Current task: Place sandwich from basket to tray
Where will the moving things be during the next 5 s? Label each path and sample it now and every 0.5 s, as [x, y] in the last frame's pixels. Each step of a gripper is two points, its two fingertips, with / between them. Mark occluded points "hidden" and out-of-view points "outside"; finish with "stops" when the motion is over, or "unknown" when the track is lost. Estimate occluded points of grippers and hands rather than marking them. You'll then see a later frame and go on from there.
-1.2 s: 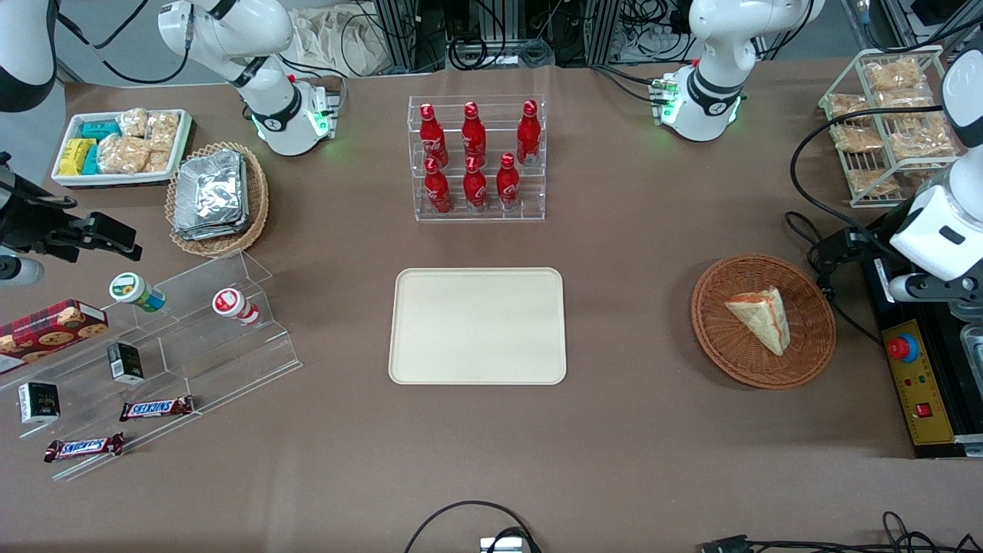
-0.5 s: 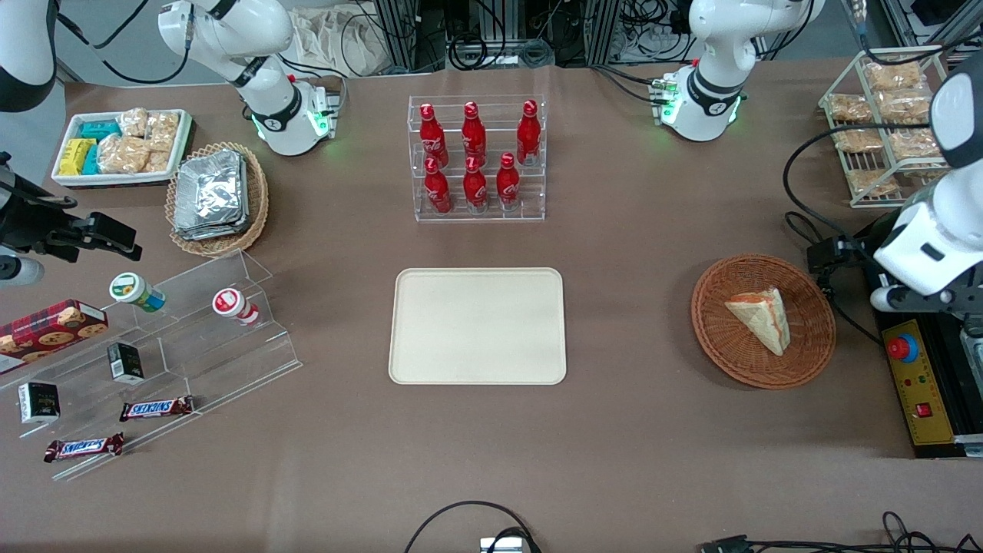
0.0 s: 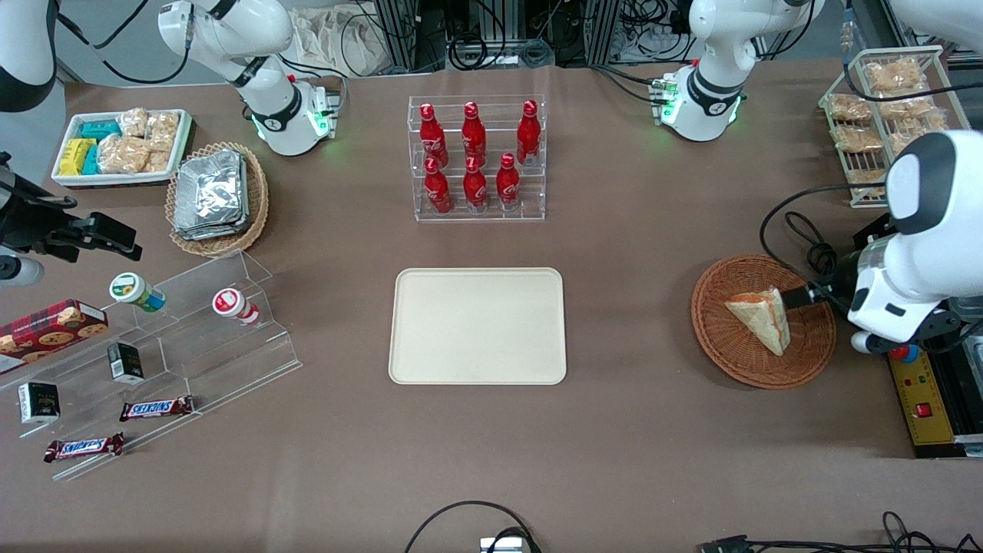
wrapped triangular sandwich: [762, 316] [762, 316] [762, 316] [761, 315] [742, 306] [720, 296] hidden hidden hidden [531, 330] [531, 330]
gripper: [789, 297]/[839, 281] [768, 324]/[799, 291] [764, 327]/[787, 293] [757, 322]/[769, 303] [752, 307]/[760, 298] [641, 287]/[651, 283] [539, 305]/[548, 304] [531, 320]/[540, 319] [516, 328]/[554, 325] [580, 292]/[630, 287] [708, 261]/[766, 258]

